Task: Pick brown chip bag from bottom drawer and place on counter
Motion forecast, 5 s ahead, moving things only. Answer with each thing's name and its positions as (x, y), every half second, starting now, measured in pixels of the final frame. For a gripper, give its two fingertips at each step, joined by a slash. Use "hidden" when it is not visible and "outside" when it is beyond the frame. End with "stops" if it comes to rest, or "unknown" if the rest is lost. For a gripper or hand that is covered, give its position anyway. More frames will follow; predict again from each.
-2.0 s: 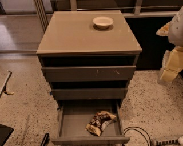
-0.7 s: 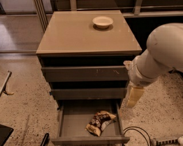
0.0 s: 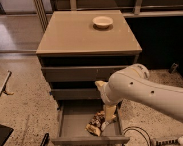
white gripper with yellow fingers: (95, 82)/(108, 120) (94, 80)/(106, 118) (94, 81)/(106, 118) (90, 93)/(106, 124) (86, 107)/(103, 134) (86, 108)/(102, 134) (85, 109)/(101, 134) (87, 109)/(103, 133) (91, 110)/(106, 132) (93, 110)/(108, 130) (92, 110)/(106, 129)

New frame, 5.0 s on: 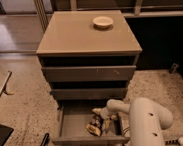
brown chip bag: (100, 123) (100, 123) (100, 123) (103, 121) (109, 118) (113, 119) (120, 110) (127, 95) (131, 87) (133, 83) (127, 70)
white gripper with yellow fingers: (92, 110)/(106, 129) (94, 113)/(103, 128) (97, 116)/(103, 127) (103, 114)/(107, 122) (110, 111)/(114, 120) (115, 110)/(119, 120) (121, 100)/(126, 112) (126, 84)/(132, 97) (130, 75)/(137, 88) (132, 71)/(139, 85) (127, 58)/(134, 72)

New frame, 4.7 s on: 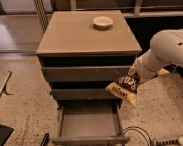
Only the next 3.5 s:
brown chip bag: (133, 83) (125, 64) (118, 48) (113, 35) (111, 30) (110, 29) (109, 32) (108, 34)
white gripper with yellow fingers: (132, 71)/(139, 84) (125, 51)/(131, 66) (119, 35)/(125, 49) (115, 22)/(119, 38) (115, 19)/(115, 35) (114, 19)/(112, 35) (112, 21)/(110, 37) (110, 23)/(108, 38)

